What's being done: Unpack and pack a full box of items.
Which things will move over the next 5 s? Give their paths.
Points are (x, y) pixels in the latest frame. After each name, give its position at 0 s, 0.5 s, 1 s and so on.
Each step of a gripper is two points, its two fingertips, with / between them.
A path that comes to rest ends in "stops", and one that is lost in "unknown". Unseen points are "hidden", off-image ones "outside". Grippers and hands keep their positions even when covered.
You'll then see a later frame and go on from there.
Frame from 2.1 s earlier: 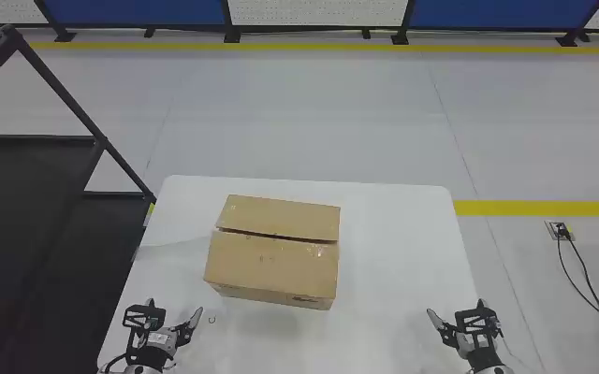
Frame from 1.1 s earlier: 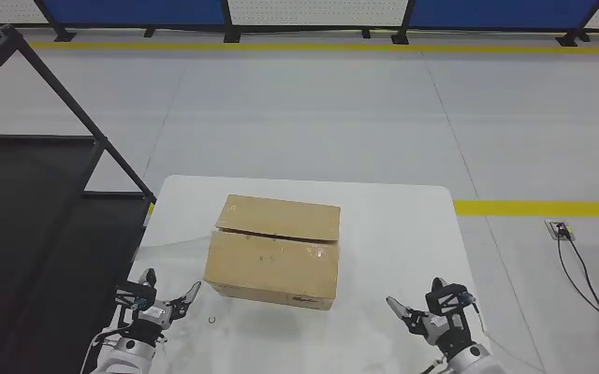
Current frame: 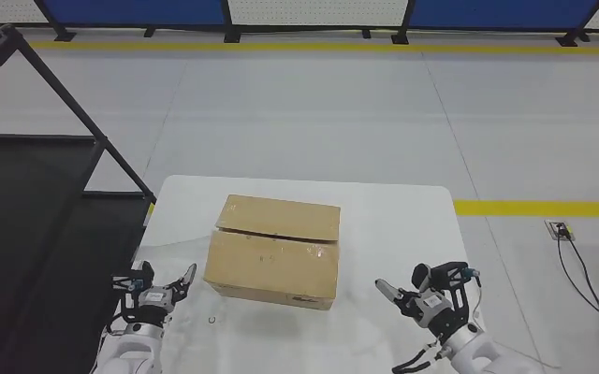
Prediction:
robot's left gripper: (141, 265)/(197, 266) (165, 259)/(220, 265) (129, 267)/(186, 260) (112, 276)/(169, 267) (125, 267)/(182, 264) (137, 257)/(191, 265) (132, 258)/(186, 265) (135, 263)/(188, 270) (136, 263)/(190, 273) (126, 262)/(178, 271) (152, 259)/(203, 279)
robot's right gripper: (374, 285)/(419, 269) (372, 291)/(408, 274) (357, 269)/(383, 252) (329, 258)/(349, 242) (346, 287)/(347, 254) (352, 356)/(354, 297) (347, 283)/(369, 258) (343, 258)/(369, 244) (339, 248)/(348, 241) (357, 279)/(339, 256) (343, 351)/(334, 304)

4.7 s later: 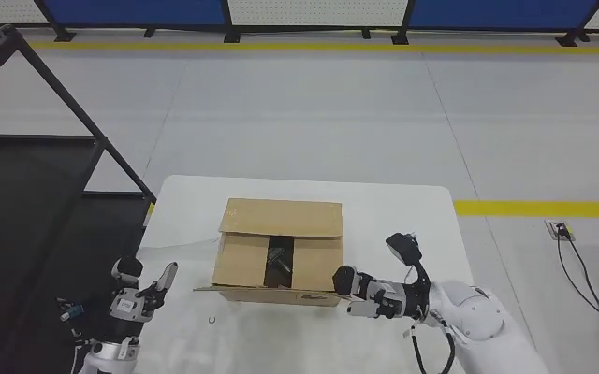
robot's left gripper: (125, 259)/(177, 266) (159, 264)/(210, 287) (168, 269)/(217, 295) (178, 283)/(224, 314) (182, 283)/(227, 314) (182, 283)/(227, 314) (182, 283)/(227, 314) (182, 283)/(227, 314) (182, 283)/(227, 314) (182, 283)/(227, 314) (189, 286)/(233, 318)
robot's right gripper: (351, 313)/(335, 277) (338, 353)/(334, 309) (322, 348)/(328, 310) (320, 345)/(325, 308) (316, 268)/(327, 264) (316, 265)/(328, 263) (318, 227)/(328, 246) (313, 185)/(321, 207) (300, 164)/(326, 182) (296, 169)/(323, 185) (302, 168)/(331, 188)

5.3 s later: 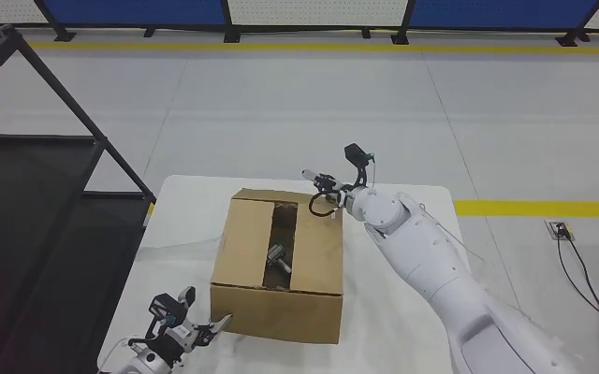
robot's left gripper: (188, 287)/(232, 318) (175, 282)/(222, 311) (148, 273)/(204, 291) (161, 263)/(217, 273) (169, 262)/(223, 275) (148, 268)/(206, 279) (150, 273)/(208, 285) (153, 276)/(212, 292) (173, 272)/(234, 297) (173, 258)/(235, 279) (155, 255)/(218, 268)
robot's right gripper: (302, 172)/(332, 192) (305, 161)/(331, 182) (286, 181)/(300, 194) (281, 196)/(296, 207) (262, 228)/(288, 235) (253, 231)/(280, 242) (247, 228)/(270, 242) (243, 210)/(257, 225) (222, 212)/(238, 222) (212, 218)/(230, 225) (210, 232)/(228, 234)

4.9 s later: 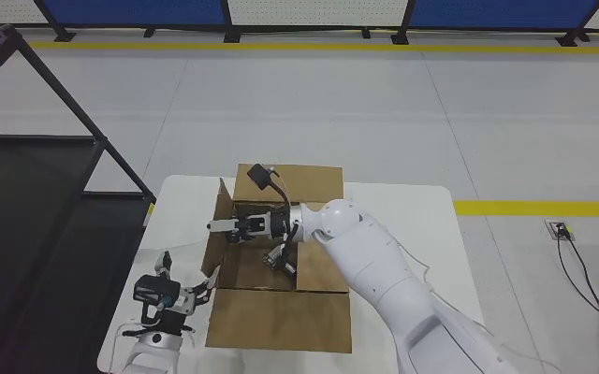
robot's left gripper: (159, 253)/(223, 268) (144, 266)/(205, 274) (139, 269)/(200, 276) (142, 276)/(201, 282) (131, 276)/(193, 279) (123, 276)/(187, 277) (104, 278)/(171, 276) (136, 275)/(196, 299) (224, 263)/(267, 311) (235, 238)/(281, 277) (266, 246)/(303, 264)
robot's right gripper: (210, 227)/(228, 231) (219, 227)/(235, 226) (234, 228)/(247, 222) (237, 233)/(250, 227) (238, 234)/(250, 228) (243, 230)/(254, 224) (248, 217)/(261, 215) (273, 206)/(278, 200) (335, 228)/(329, 212) (357, 243)/(349, 227) (361, 258)/(352, 233)

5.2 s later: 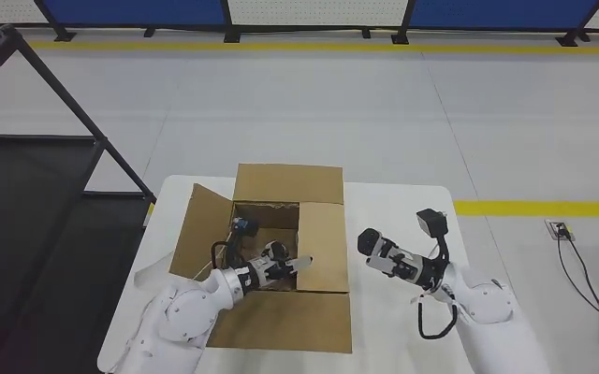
robot's left gripper: (279, 249)/(312, 260) (301, 257)/(325, 254) (316, 242)/(344, 249) (349, 237)/(385, 249) (364, 246)/(403, 257) (365, 245)/(406, 253) (354, 207)/(390, 211) (248, 190)/(275, 197) (204, 205)/(231, 214) (142, 207)/(158, 202) (75, 231)/(76, 219)
robot's right gripper: (369, 264)/(360, 237) (392, 274)/(379, 243) (405, 277)/(390, 244) (460, 282)/(436, 246) (488, 284)/(462, 250) (482, 274)/(457, 243) (478, 267)/(453, 235) (404, 261)/(403, 222) (401, 261)/(401, 222) (317, 279)/(336, 226) (289, 263)/(317, 219)

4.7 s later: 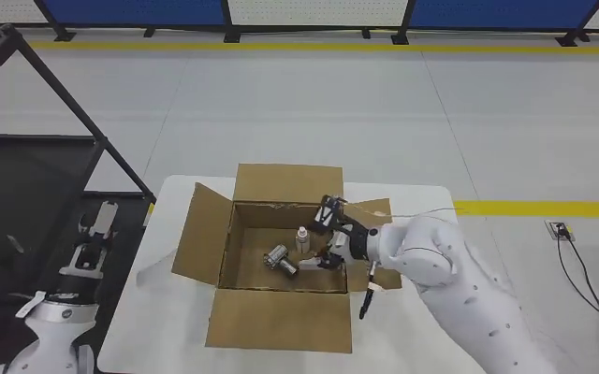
small white bottle: (302, 240) (302, 240) (302, 240) (299, 238) (291, 224) (330, 213) (427, 215) (426, 230) (425, 244) (426, 243) hidden
robot's left gripper: (102, 215)/(111, 206) (73, 230)/(72, 222) (84, 224)/(82, 218) (86, 222)/(85, 214) (92, 219)/(92, 213) (130, 216)/(134, 214) (154, 208)/(163, 209) (163, 204)/(175, 204) (163, 204)/(175, 204) (146, 209)/(160, 206) (107, 236)/(120, 229)
robot's right gripper: (299, 270)/(324, 220) (288, 259)/(318, 218) (286, 255)/(315, 221) (294, 243)/(302, 233) (286, 226)/(292, 218) (326, 212)/(335, 204) (426, 212)/(438, 210) (427, 235)/(437, 234) (414, 240)/(442, 235) (395, 216)/(448, 198) (301, 254)/(336, 207)

